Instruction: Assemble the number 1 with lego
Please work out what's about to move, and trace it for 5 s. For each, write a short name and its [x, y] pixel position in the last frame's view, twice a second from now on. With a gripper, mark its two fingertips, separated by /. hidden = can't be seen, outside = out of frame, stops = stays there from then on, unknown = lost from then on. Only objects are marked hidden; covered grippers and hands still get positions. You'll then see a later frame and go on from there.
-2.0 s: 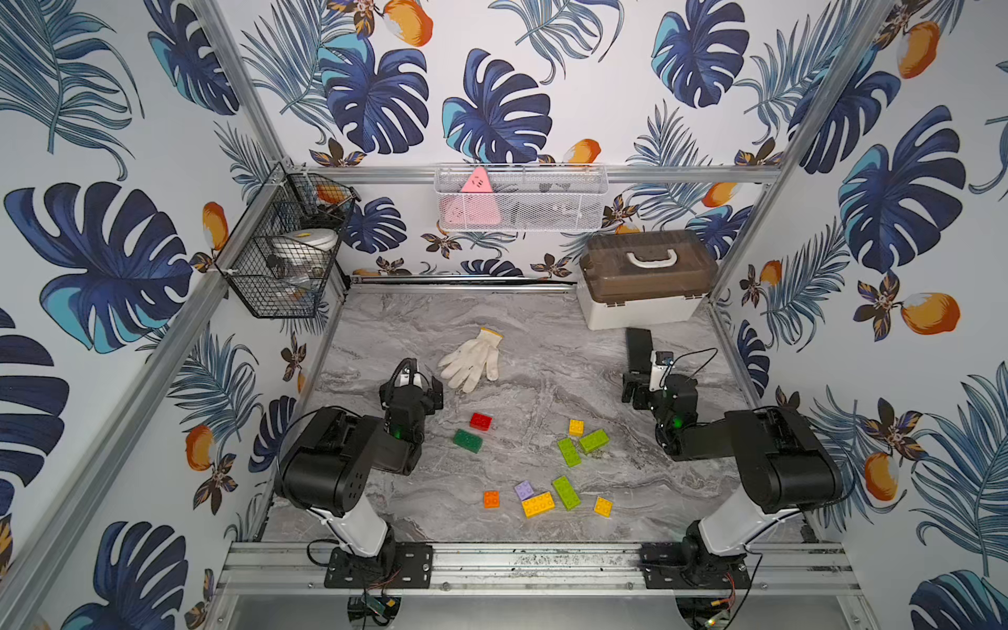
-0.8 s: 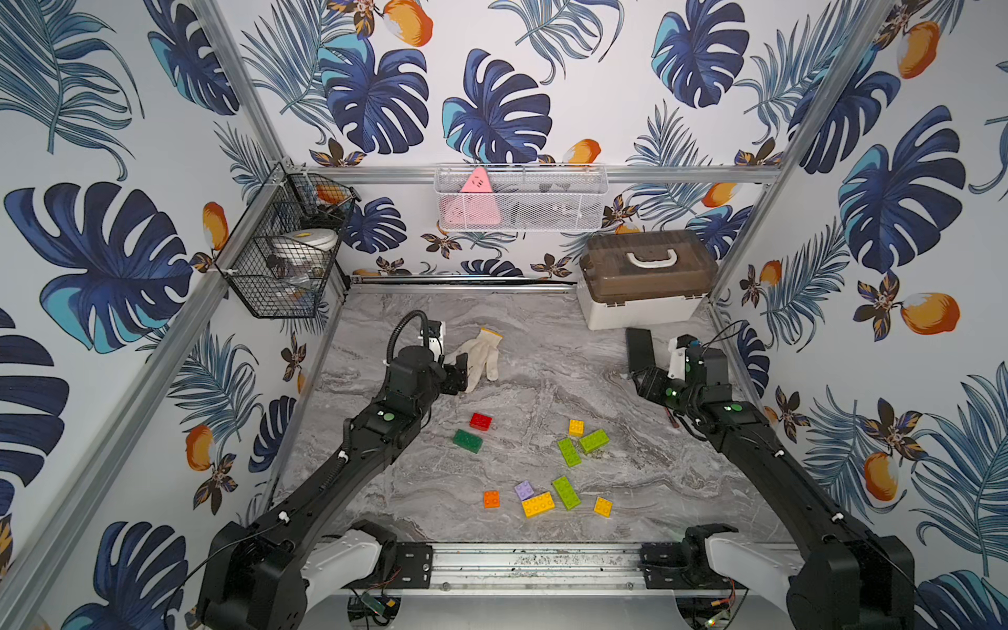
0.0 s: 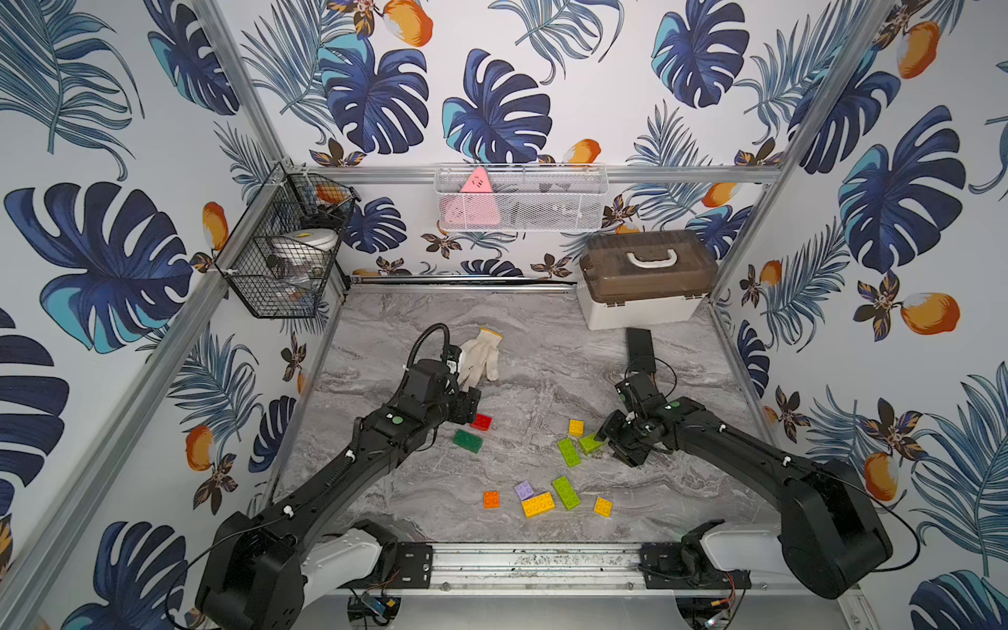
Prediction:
lime green lego brick: [594, 441] [594, 441] [596, 437] [608, 409] [595, 403] [592, 405] [592, 405] [592, 405] [592, 405] hidden [592, 405]
robot's right gripper: [595, 439]/[613, 455] [592, 429]/[608, 446] [595, 432]/[607, 444] [604, 398]/[614, 404] [588, 394]/[598, 391] [582, 397]/[601, 390] [575, 458]/[595, 451] [560, 460]/[581, 455] [563, 457]/[577, 453] [571, 425]/[583, 423] [599, 406]/[610, 402]

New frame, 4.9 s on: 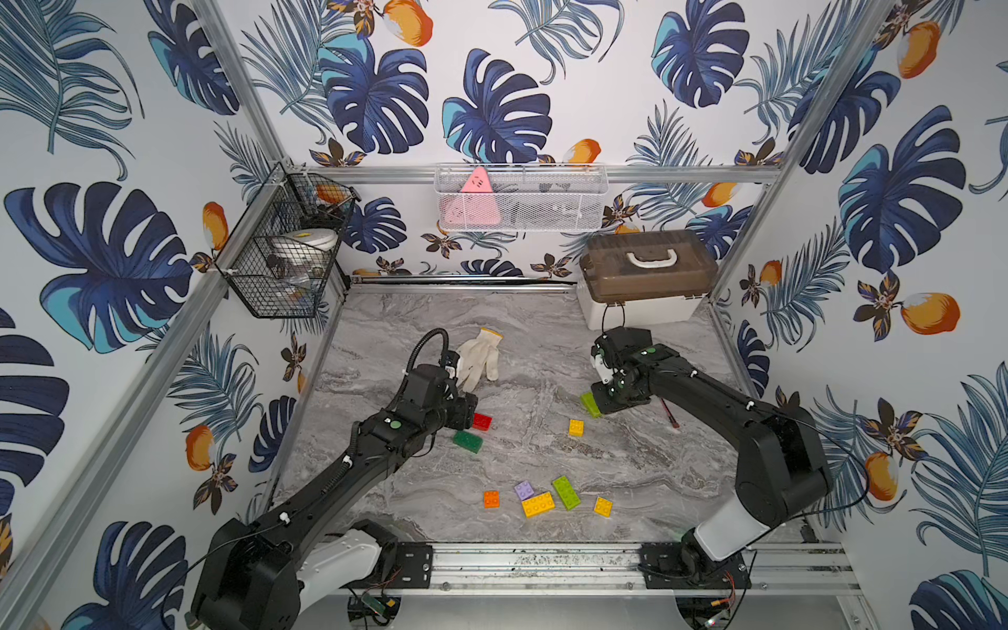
lime green lego brick: [565, 491] [565, 491] [565, 491] [565, 491] [565, 491] [565, 491] hidden hidden hidden hidden [591, 394]
robot's right gripper: [600, 406]/[611, 403] [590, 407]/[600, 402] [590, 404]/[599, 400] [587, 406]/[597, 402] [589, 402]/[613, 396] [567, 486]/[591, 477] [560, 497]/[580, 490] [561, 494]/[571, 490] [596, 403]/[609, 401] [591, 396]/[602, 392] [587, 396]/[598, 392]

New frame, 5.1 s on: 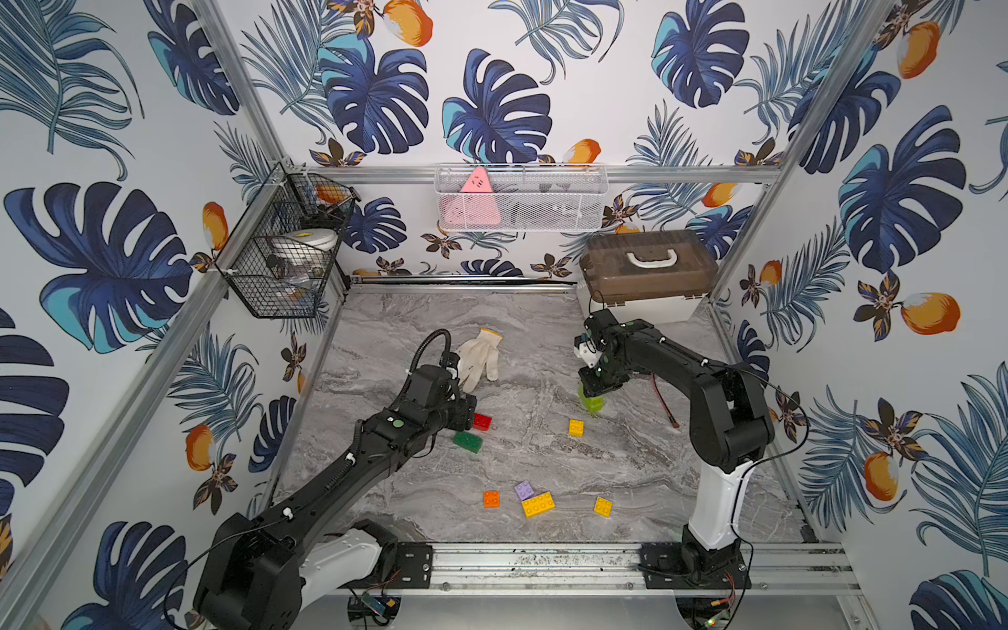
lime green lego brick: [592, 405] [592, 405] [592, 405] [592, 405] [592, 404] [592, 402] hidden [534, 438] stops
lime green lego brick: [591, 398] [591, 398] [591, 398] [591, 398] [591, 398] [591, 397] hidden [534, 435] stops
lime green lego brick: [591, 394] [591, 395] [591, 395] [591, 395] [591, 394] [591, 392] hidden [534, 430] stops
robot's right gripper: [587, 396]/[597, 392] [589, 397]/[599, 393] [588, 400]/[599, 396] [589, 401]/[599, 398] [588, 401]/[599, 398] [585, 401]/[596, 396] [537, 422]/[543, 411] [533, 437]/[538, 426] [540, 442]/[554, 422] [540, 502]/[550, 479] [540, 522]/[546, 494]

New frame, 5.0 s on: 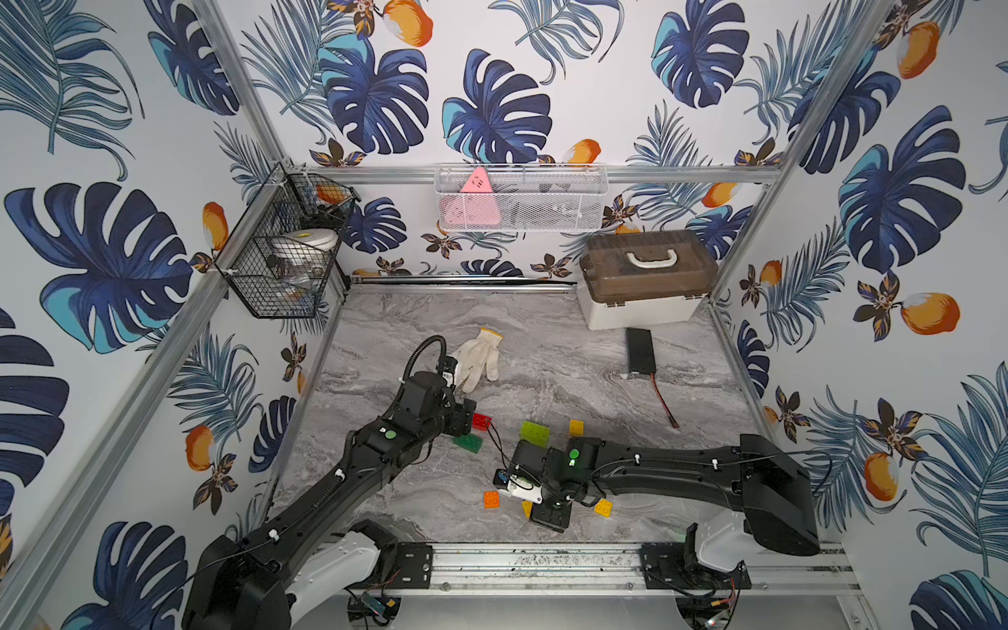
long yellow lego brick: [537, 504] [537, 504] [537, 504] [538, 494] [544, 445] [544, 420] [541, 425] [538, 425] stops
robot's left gripper: [448, 398]/[476, 405] [449, 398]/[477, 406] [449, 399]/[477, 406] [449, 398]/[477, 406] [464, 415]/[477, 415] [502, 453]/[504, 452] [521, 455]/[522, 454] [529, 454]/[529, 453] [529, 454]/[530, 454] [526, 457]/[527, 456] [521, 461]/[522, 461]
robot's right gripper: [540, 522]/[546, 494] [543, 521]/[546, 491] [541, 516]/[543, 487] [541, 516]/[542, 499] [546, 442]/[554, 431] [543, 427]/[550, 416] [540, 432]/[547, 421] [537, 432]/[544, 422] stops

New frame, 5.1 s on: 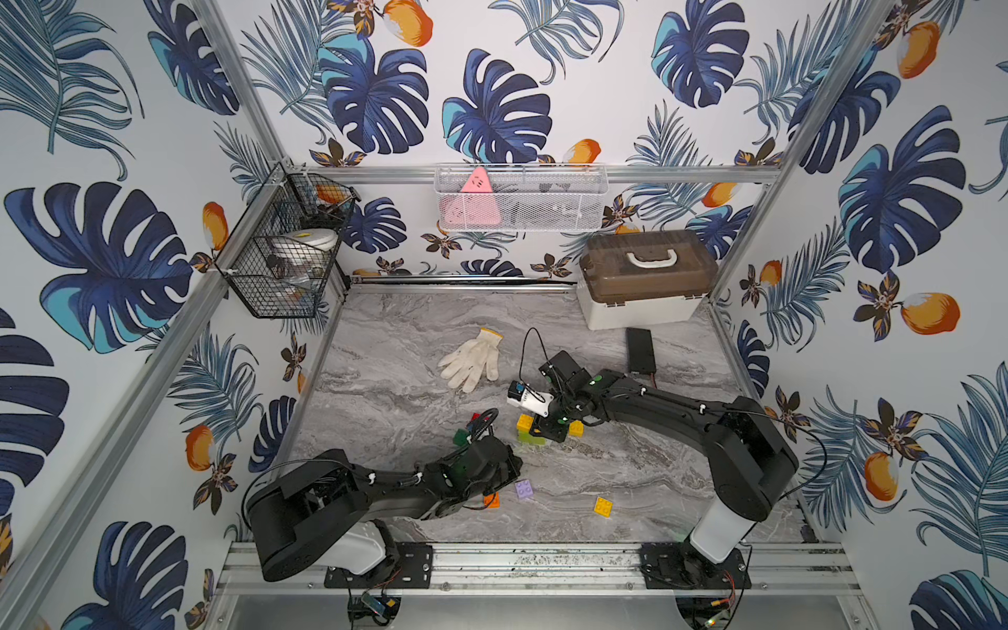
robot's left gripper: [521, 462]/[521, 462] [522, 464]/[522, 463] [522, 466]/[522, 465] [525, 463]/[525, 463] [527, 449]/[527, 449] [516, 433]/[517, 433] [510, 438]/[511, 437] [502, 444]/[502, 443] stops

